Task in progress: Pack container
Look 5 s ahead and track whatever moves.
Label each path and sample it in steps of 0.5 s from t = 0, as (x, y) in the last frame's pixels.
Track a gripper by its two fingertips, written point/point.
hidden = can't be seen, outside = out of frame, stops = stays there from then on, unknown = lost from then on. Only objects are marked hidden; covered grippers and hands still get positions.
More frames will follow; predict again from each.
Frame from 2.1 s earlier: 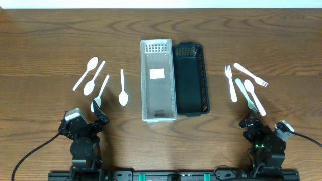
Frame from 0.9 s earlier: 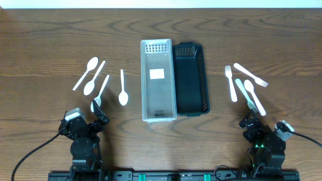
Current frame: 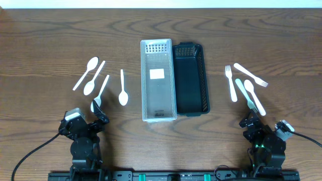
white plastic fork: (231, 83) (231, 83) (231, 83) (231, 83) (231, 83) (231, 84) (227, 76) (206, 60) (180, 92) stops
robot's left gripper: (69, 112)/(94, 101) (74, 110)/(99, 101) (87, 111)/(109, 104) (79, 85)/(107, 77) (83, 65)/(110, 59) stops
robot's right gripper: (251, 110)/(266, 125) (231, 111)/(250, 116) (232, 75)/(256, 78) (237, 69)/(262, 74) (224, 82)/(243, 82) (227, 83)/(233, 84) (233, 80)/(233, 80) (200, 60)/(200, 60) (187, 69)/(208, 68) (239, 70)/(261, 69) (236, 91)/(249, 90)

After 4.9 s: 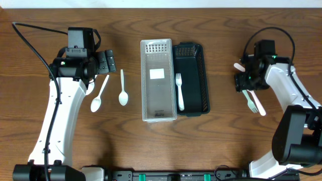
mint green plastic fork: (247, 96) (247, 96) (243, 97) (235, 98) (203, 94) (194, 92) stops
pinkish white plastic spoon: (255, 97) (255, 97) (255, 97) (255, 97) (255, 97) (255, 97) (255, 97) (255, 97) (252, 104) (216, 80) (189, 77)
robot's right gripper: (236, 87)/(251, 86) (236, 96)/(248, 95) (240, 98)/(244, 98) (235, 86)/(236, 86) (190, 80)/(191, 80) (209, 65)/(230, 64) (252, 81)/(272, 79) (248, 95)/(257, 94) (253, 103)/(254, 104) (213, 73)/(214, 73) (183, 78)/(189, 77)

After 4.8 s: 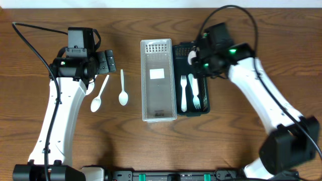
pinkish white plastic spoon: (194, 72) (181, 85) (181, 85) (181, 85) (181, 85) (181, 85) (180, 84) stops
pinkish white plastic fork: hidden hidden (251, 75) (251, 75) (242, 75) (231, 75) (200, 80) (182, 81) stops
robot's left gripper: (82, 66)/(109, 60) (82, 66)/(108, 60) (82, 66)/(108, 60) (82, 66)/(109, 60) (82, 66)/(109, 60) (82, 66)/(109, 60) (82, 66)/(109, 60) (82, 66)/(109, 60) (98, 79)/(122, 74) (109, 90)/(129, 88) (120, 91)/(121, 91)
robot's right gripper: (190, 71)/(193, 71) (201, 57)/(215, 57) (253, 60)/(272, 58) (246, 75)/(259, 70) (249, 79)/(249, 79) (229, 75)/(229, 75) (189, 72)/(190, 72) (187, 66)/(203, 65) (255, 55)/(279, 66) (258, 63)/(281, 75) (258, 64)/(281, 76)

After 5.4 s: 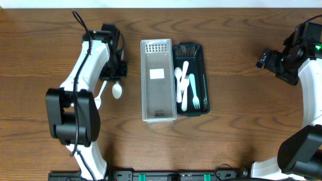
white plastic spoon: (118, 79) (157, 74) (163, 90) stops
white plastic spoon: (100, 95) hidden hidden (100, 95) (100, 95) (100, 95) (105, 96) (108, 97) (110, 98) stops
robot's left gripper: (118, 82)/(118, 82) (155, 74)/(157, 75) (118, 77)/(131, 80) (89, 80)/(102, 83) (99, 89)/(111, 92) (98, 90)/(109, 94) (105, 93)/(107, 94) (109, 84)/(109, 84) (125, 76)/(128, 76) (104, 92)/(115, 92) (107, 95)/(117, 95)

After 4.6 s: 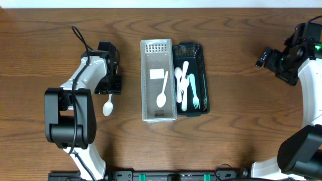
white plastic spoon: (110, 99) (111, 99) (111, 107) (137, 80) (156, 97) (153, 97) (150, 97) stops
white plastic spoon: hidden hidden hidden hidden (94, 79) (94, 79) (94, 79) (94, 79) (97, 80) (107, 89) (119, 89)
robot's left gripper: (105, 93)/(116, 93) (109, 95)/(116, 96) (110, 104)/(111, 104) (130, 68)/(131, 68) (152, 78)/(164, 80) (92, 64)/(108, 63) (91, 73)/(104, 75) (90, 77)/(102, 80) (95, 81)/(97, 82) (106, 89)/(106, 89) (121, 75)/(122, 76)

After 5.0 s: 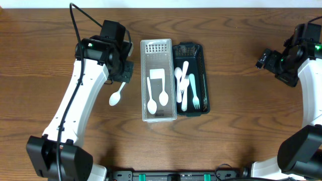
white plastic spoon: (119, 89) (119, 89) (119, 89) (118, 91) (116, 92) (146, 74) (155, 88) (155, 93) stops
white plastic spoon: hidden hidden hidden hidden hidden (86, 73) (86, 73) (86, 73) (86, 73) (87, 75) (96, 75)
robot's left gripper: (121, 75)/(122, 76) (115, 80)/(123, 83) (112, 82)/(120, 85) (114, 91)/(121, 93) (116, 96)/(117, 96) (144, 70)/(145, 70) (142, 78)/(157, 82) (80, 63)/(98, 65) (81, 67)/(94, 73) (84, 72)/(94, 76) (95, 77)/(95, 77)

